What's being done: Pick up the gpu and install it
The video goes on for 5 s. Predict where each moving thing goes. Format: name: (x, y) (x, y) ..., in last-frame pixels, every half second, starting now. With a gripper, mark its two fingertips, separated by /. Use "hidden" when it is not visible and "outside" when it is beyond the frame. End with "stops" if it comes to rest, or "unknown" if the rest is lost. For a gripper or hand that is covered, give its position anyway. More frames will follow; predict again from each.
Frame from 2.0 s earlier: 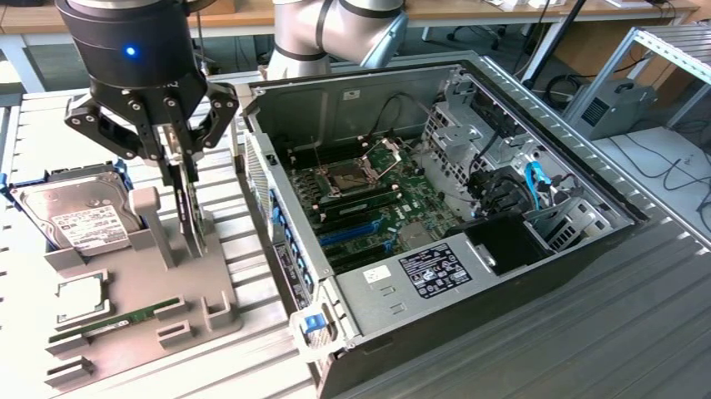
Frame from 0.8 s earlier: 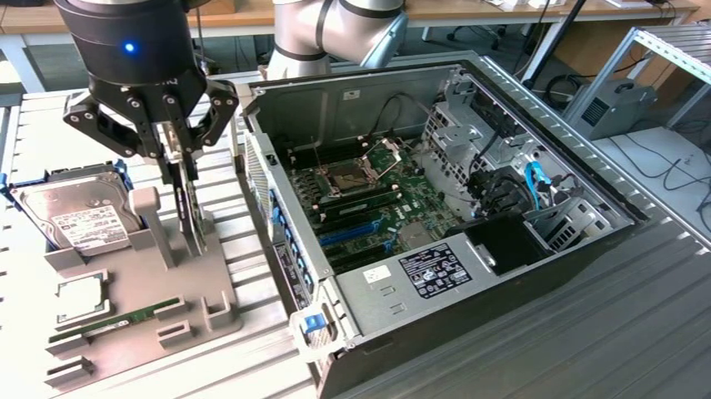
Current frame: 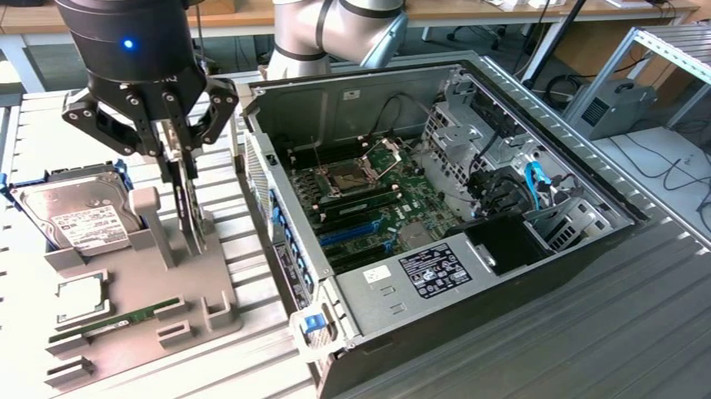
graphics card: (183, 188) (183, 187) (183, 186) (182, 185) (182, 184) (182, 182) (181, 181) (181, 179) stops
gripper: (192, 174)/(174, 177) (192, 173)/(173, 176) (191, 172)/(173, 175) (191, 171)/(173, 174) (191, 170)/(172, 173) (191, 169)/(172, 172) (190, 169)/(172, 172) (190, 166)/(171, 169) (189, 162)/(170, 165) stops

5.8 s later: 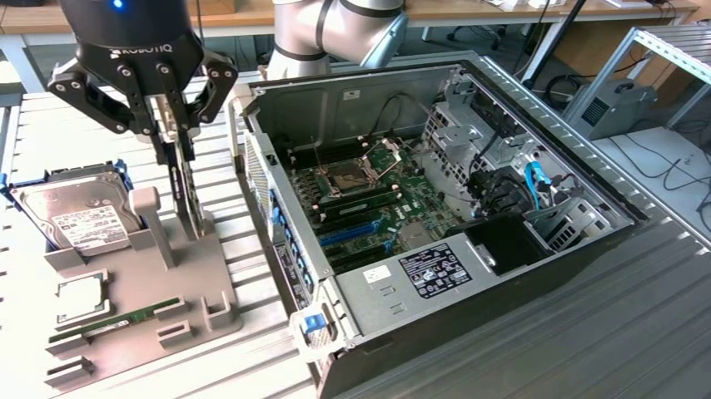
gripper: (189, 156)/(169, 159) (188, 155)/(169, 158) (188, 154)/(169, 157) (188, 153)/(168, 155) (187, 151)/(168, 154) (187, 150)/(167, 152) (187, 148)/(167, 151) (186, 146)/(166, 149) (186, 144)/(166, 147) stops

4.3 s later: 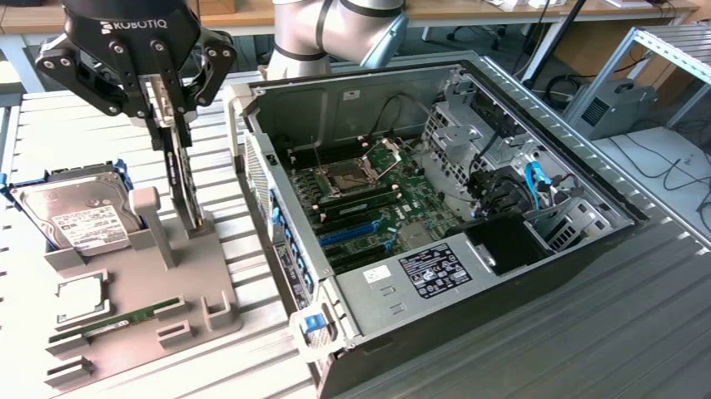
graphics card: (176, 158) (177, 158) (181, 156) (189, 155) (197, 155) (204, 153) (211, 153) (219, 152) (228, 151) (236, 150) (245, 149)
gripper: (185, 143)/(165, 145) (185, 141)/(165, 144) (192, 140)/(172, 143) (199, 139)/(180, 141) (207, 137)/(187, 140) (213, 136)/(194, 139) (219, 135)/(200, 138) (226, 134)/(207, 137) (236, 132)/(217, 135) (244, 131)/(226, 133) (252, 130)/(234, 132)

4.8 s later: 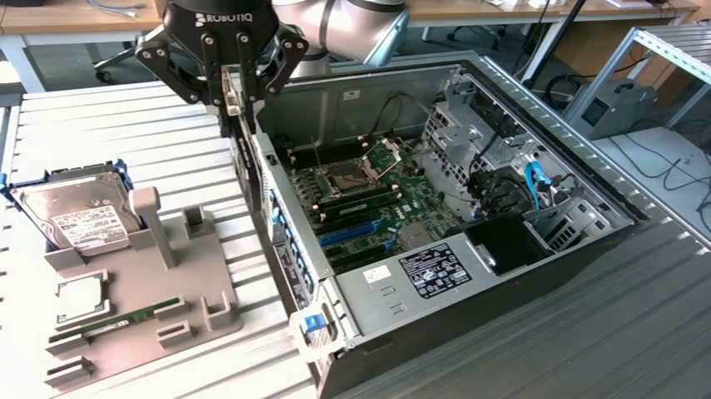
graphics card: (242, 150) (250, 149) (257, 148) (264, 148) (271, 147) (278, 147) (284, 146) (290, 145) (297, 144) (303, 144) (307, 144)
gripper: (249, 130)/(231, 133) (255, 129)/(237, 132) (261, 128)/(243, 130) (267, 127)/(249, 129) (274, 126)/(256, 128) (281, 125)/(264, 127) (287, 123)/(271, 126) (293, 122)/(277, 125) (299, 122)/(283, 124) (304, 121)/(287, 124) (308, 121)/(292, 124)

